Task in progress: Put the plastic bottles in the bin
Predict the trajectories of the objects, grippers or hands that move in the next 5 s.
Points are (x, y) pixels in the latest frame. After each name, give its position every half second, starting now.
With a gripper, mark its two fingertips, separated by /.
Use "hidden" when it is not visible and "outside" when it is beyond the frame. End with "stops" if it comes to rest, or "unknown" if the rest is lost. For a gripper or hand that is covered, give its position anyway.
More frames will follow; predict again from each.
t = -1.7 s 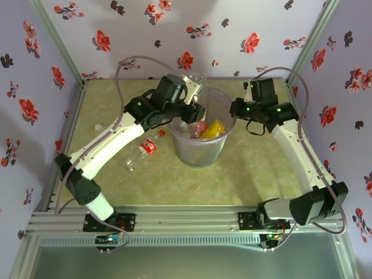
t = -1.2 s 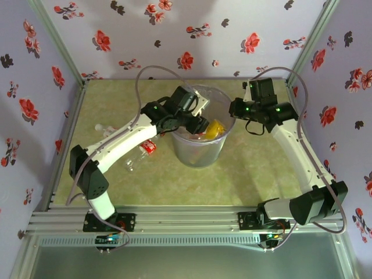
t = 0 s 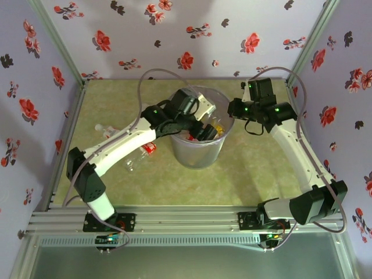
white-capped bottle with red and white label: (116, 135) (116, 135) (116, 135) (116, 135) (116, 135) (116, 135) (116, 135) (116, 137) (115, 133) (112, 118) (134, 86)
robot's left gripper: (201, 119)/(215, 132) (210, 122)/(215, 127) (212, 126)/(216, 130) (193, 104)/(205, 111) (119, 106)/(137, 99) (106, 140)/(120, 123) (107, 147)/(118, 130) (111, 146)/(118, 134) (112, 144)/(117, 135) (108, 127)/(113, 117) (130, 89)/(138, 82)

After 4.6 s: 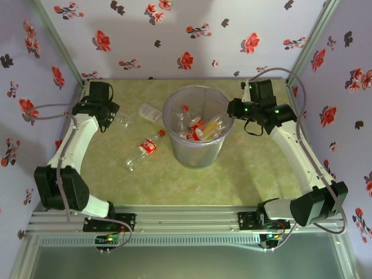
white-capped bottle with red and white label: (110, 112) (139, 80) (181, 80) (193, 99) (201, 112) (199, 120) (195, 120) (196, 122) stops
robot's left gripper: (107, 119)/(112, 109) (140, 85)/(149, 80) (182, 86)/(192, 89) (194, 103)/(202, 110) (194, 114)/(201, 121) (191, 112)/(206, 127) (198, 106)/(207, 111) (198, 114)/(205, 117) (195, 108)/(208, 115) (172, 96)/(188, 104) (135, 125)/(156, 130)

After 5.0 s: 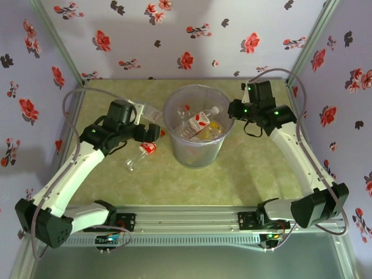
translucent plastic bin: (199, 126) (208, 125) stops
clear cola bottle with red label: (204, 135) (213, 134) stops
white-capped bottle with red and white label: (197, 123) (206, 123) stops
red-capped cola bottle: (144, 151) (144, 151) (144, 151) (144, 151) (144, 146) (138, 114) (161, 80) (206, 77) (215, 98) (219, 108) (218, 110)
robot's left gripper: (135, 125)/(157, 129) (131, 139)/(151, 142) (135, 145)/(153, 148) (141, 145)/(153, 146) (140, 141)/(152, 142) (132, 109)/(145, 109) (156, 73)/(167, 73) (207, 69)/(216, 71) (217, 98)/(227, 101) (211, 101)/(228, 104) (212, 79)/(228, 84)
robot's right gripper: (231, 108)/(233, 109) (241, 111)/(243, 112) stops

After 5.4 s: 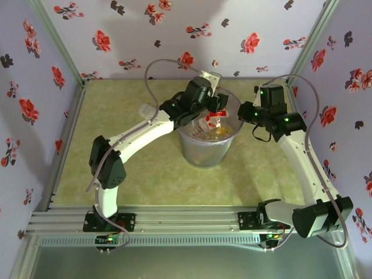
translucent plastic bin: (209, 125) (209, 125) (209, 125) (208, 125) (208, 124) (213, 122) (220, 121) (222, 123) stops
clear cola bottle with red label: (213, 134) (213, 134) (213, 134) (213, 134) (212, 133) (217, 131) (224, 130) (226, 132) stops
white-capped bottle with red and white label: (206, 123) (206, 126) (206, 126) (205, 125) (205, 125) (210, 123) (217, 122) (219, 123) stops
red-capped cola bottle: (218, 112) (212, 113) (216, 113) (216, 113) (217, 113) (222, 111) (230, 110) (232, 112) stops
robot's left gripper: (212, 91)/(224, 96) (201, 96)/(211, 99) (210, 98)/(218, 100) (208, 105)/(228, 112) (193, 86)/(216, 95) (144, 101)/(166, 100) (139, 118)/(158, 112) (141, 122)/(158, 112) (142, 121)/(155, 110) (143, 122)/(153, 114) (142, 123)/(150, 116)
robot's right gripper: (240, 110)/(242, 111) (240, 110)/(242, 111) (240, 110)/(242, 111) (241, 110)/(242, 111) (241, 110)/(242, 110) (245, 105)/(246, 106) (254, 108)/(256, 109) (255, 110)/(257, 111) stops

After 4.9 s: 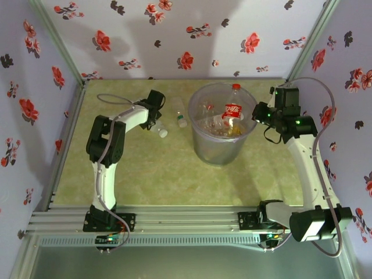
translucent plastic bin: (223, 123) (219, 123) (216, 123) stops
clear cola bottle with red label: (227, 133) (223, 133) (220, 133) stops
white-capped bottle with red and white label: (220, 124) (216, 123) (213, 123) stops
red-capped cola bottle: (233, 113) (229, 113) (225, 113) (224, 113) (225, 113) (225, 113) (226, 113) (227, 112) (231, 112) stops
frosted white bottle: (153, 119) (158, 96) (179, 79) (204, 86) (207, 94) (206, 96) (206, 98) (206, 100) (207, 104) stops
robot's left gripper: (143, 122)/(152, 115) (140, 101)/(150, 94) (165, 64)/(180, 64) (205, 77)/(219, 84) (202, 84)/(215, 90) (199, 86)/(215, 93) (200, 87)/(216, 94) (206, 80)/(216, 82) (207, 94)/(214, 96) (203, 94)/(215, 97) (196, 84)/(214, 87)
robot's right gripper: (256, 111)/(257, 111) (251, 111)/(253, 111) (249, 110)/(250, 110) stops

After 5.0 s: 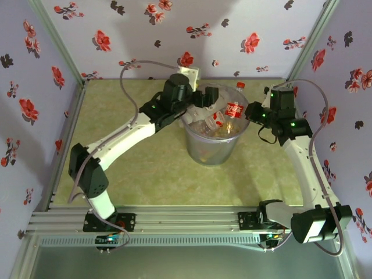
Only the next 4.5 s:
clear bottle with green neck label: (180, 112) (180, 112) (180, 112) (178, 112) (176, 112) (173, 112) (168, 95) (162, 76) (194, 90) (222, 102)
robot's left gripper: (197, 85)/(215, 88) (155, 76)/(173, 71) (159, 97)/(178, 90) (163, 108)/(180, 103) (165, 109)/(179, 104) (166, 108)/(175, 105) (160, 97)/(169, 93) (156, 66)/(167, 63) (207, 70)/(217, 76) (222, 93)/(231, 101)

